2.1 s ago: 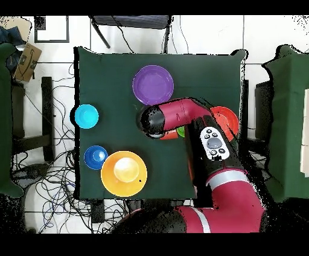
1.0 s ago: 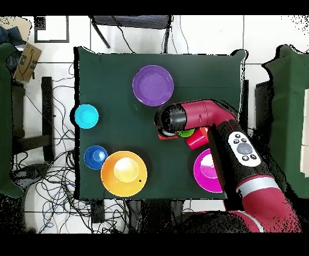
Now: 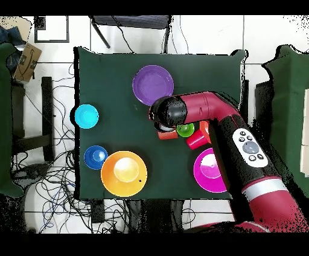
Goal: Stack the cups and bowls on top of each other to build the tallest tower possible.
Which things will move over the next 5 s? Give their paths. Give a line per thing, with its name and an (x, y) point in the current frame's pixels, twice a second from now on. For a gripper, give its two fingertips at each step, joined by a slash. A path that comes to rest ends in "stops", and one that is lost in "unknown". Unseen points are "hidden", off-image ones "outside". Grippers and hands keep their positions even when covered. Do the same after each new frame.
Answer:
small orange cup: (168, 132) (168, 132) (168, 132) (168, 132) (168, 132) (168, 132) (168, 132) (166, 132) (162, 133) stops
gripper: (156, 115)/(166, 115) (163, 113)/(173, 114) (172, 116)/(182, 118) (174, 120)/(183, 121) (172, 121)/(182, 122) (173, 123)/(182, 123) (176, 125)/(176, 125) (173, 124)/(173, 124) (162, 122)/(162, 122) (158, 117)/(158, 117) (151, 105)/(151, 105)

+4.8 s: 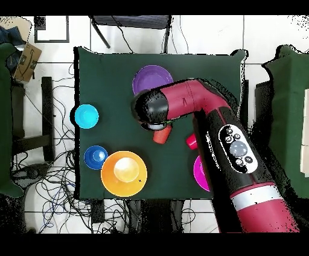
green cup: hidden hidden (143, 88) (141, 83) (147, 82) (151, 83) (154, 83) (156, 83) (157, 83) stops
gripper: (157, 114)/(157, 114) (147, 99)/(147, 99) (132, 87)/(132, 87) (130, 82)/(130, 82) (136, 81)/(136, 81) (140, 81)/(140, 81) (144, 81)/(144, 81) (146, 81)/(146, 81) stops

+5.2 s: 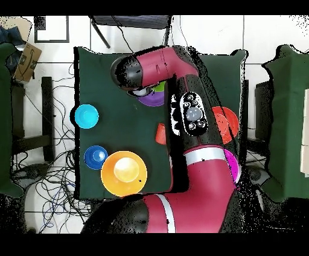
gripper: (149, 81)/(149, 81) (150, 83)/(157, 83) (146, 85)/(156, 85) (143, 84)/(153, 85) (143, 90)/(153, 91) (147, 100)/(158, 101) (148, 104)/(159, 105) (151, 106)/(161, 107) (149, 107)/(160, 108) (125, 109)/(136, 110) (95, 116)/(105, 116)

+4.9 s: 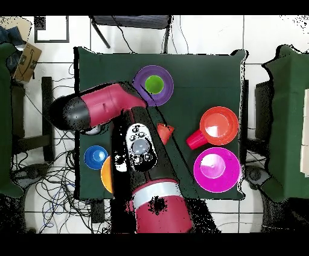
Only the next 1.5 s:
gripper: (103, 114)/(113, 113) (90, 119)/(100, 120) (94, 123)/(103, 123) (95, 130)/(105, 130)

